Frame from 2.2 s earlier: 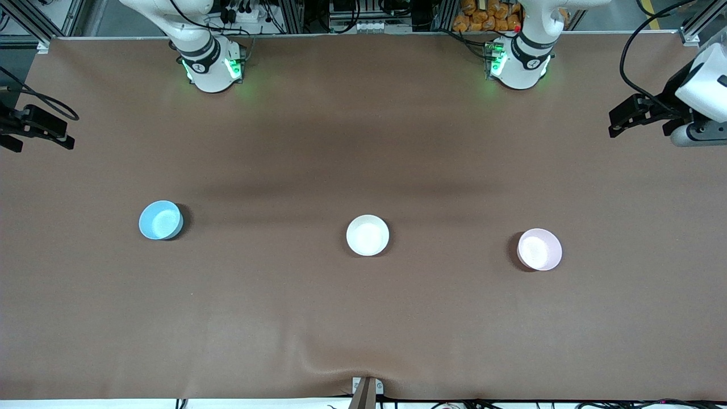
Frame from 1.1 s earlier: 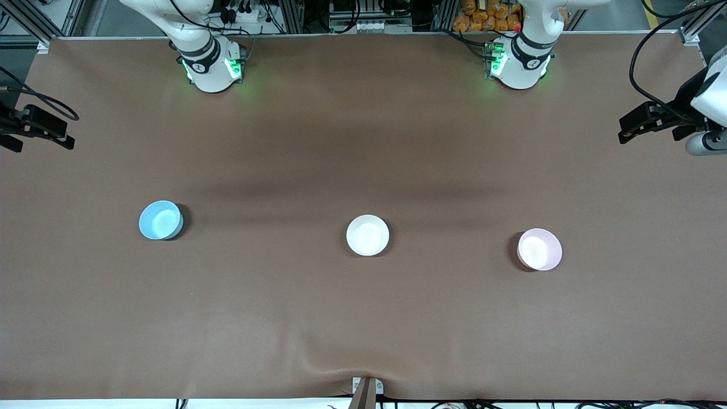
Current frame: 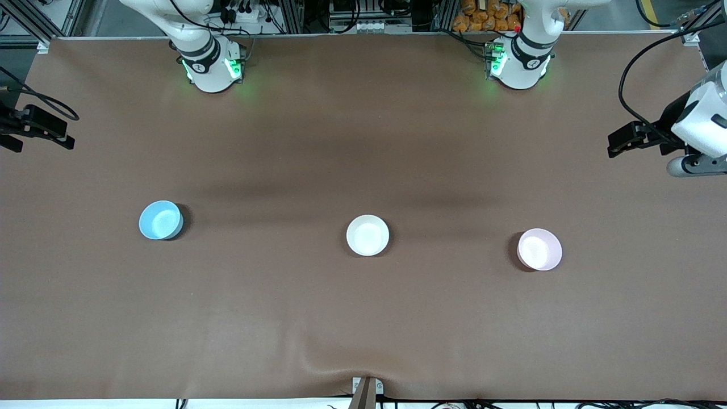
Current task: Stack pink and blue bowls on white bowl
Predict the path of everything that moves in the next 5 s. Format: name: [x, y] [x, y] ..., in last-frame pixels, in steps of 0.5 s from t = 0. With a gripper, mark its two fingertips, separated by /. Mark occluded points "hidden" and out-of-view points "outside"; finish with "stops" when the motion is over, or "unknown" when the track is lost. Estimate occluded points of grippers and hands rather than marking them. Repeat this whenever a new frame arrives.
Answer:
pink bowl: [540, 250] [540, 250] [540, 250] [540, 250] [540, 250] [540, 250] [540, 250] [540, 250] [536, 251] [520, 251] [484, 242]
robot's left gripper: [612, 154]/[659, 151] [602, 183]/[647, 180] [588, 208]/[630, 206] [567, 245]/[604, 242] [564, 256]/[599, 252] [551, 252]/[581, 248] [551, 249]/[573, 245] [548, 249]/[564, 246] [550, 247]/[554, 247] [545, 253]/[546, 253] [507, 243]/[508, 243]

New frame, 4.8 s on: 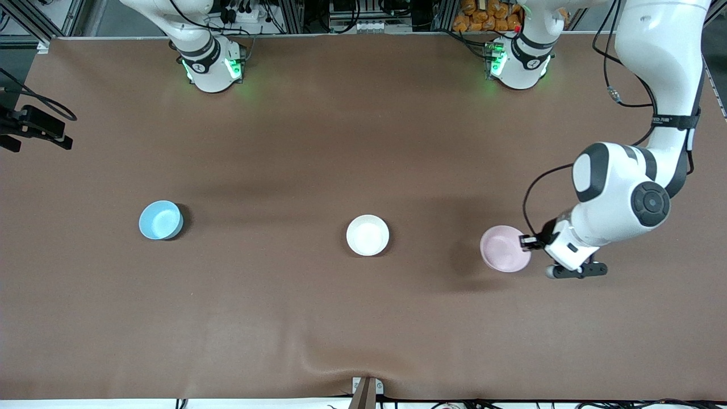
pink bowl: [505, 249] [448, 230] [392, 214] [365, 223] [366, 228] [370, 233] stops
robot's left gripper: [524, 248]/[525, 248] [474, 231]/[475, 231] [410, 213]/[411, 213] [383, 223]/[384, 223] [385, 226]/[385, 226] [390, 233]/[391, 233] [386, 238]/[409, 238] [530, 213]/[573, 210] [575, 164]/[622, 161] [606, 142]/[651, 136] [605, 141]/[651, 135]
robot's right gripper: [21, 147]/[69, 145] [21, 147]/[68, 145] [21, 147]/[69, 145] [24, 149]/[71, 147] [39, 161]/[84, 158] [49, 175]/[89, 174] [98, 210]/[132, 210] [115, 214]/[144, 210] [120, 218]/[138, 214] [132, 219]/[144, 217] [144, 216]/[145, 216]

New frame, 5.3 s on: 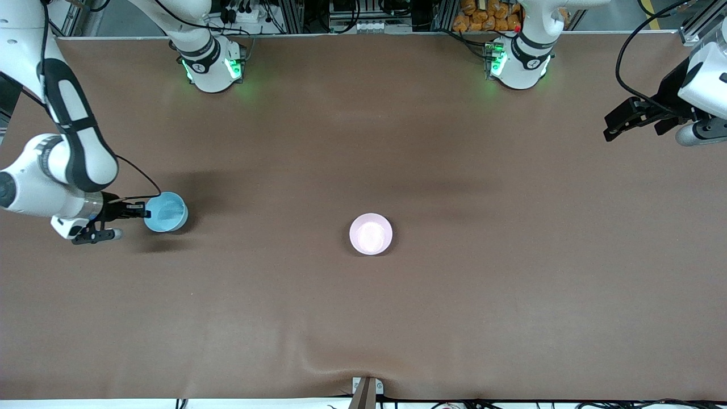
blue bowl: [166, 211] [183, 216] [244, 215] [294, 217] [339, 220] [364, 227] [368, 231] stops
robot's right gripper: [147, 214]/[147, 214] [151, 218]/[152, 217] [224, 210]/[225, 210] [302, 207]/[302, 207] [339, 209]/[339, 210] [350, 215]/[350, 216] [352, 220]/[352, 220] [345, 217]/[360, 228] [328, 223]/[354, 242] [241, 238]/[270, 256] [141, 226]/[179, 233]

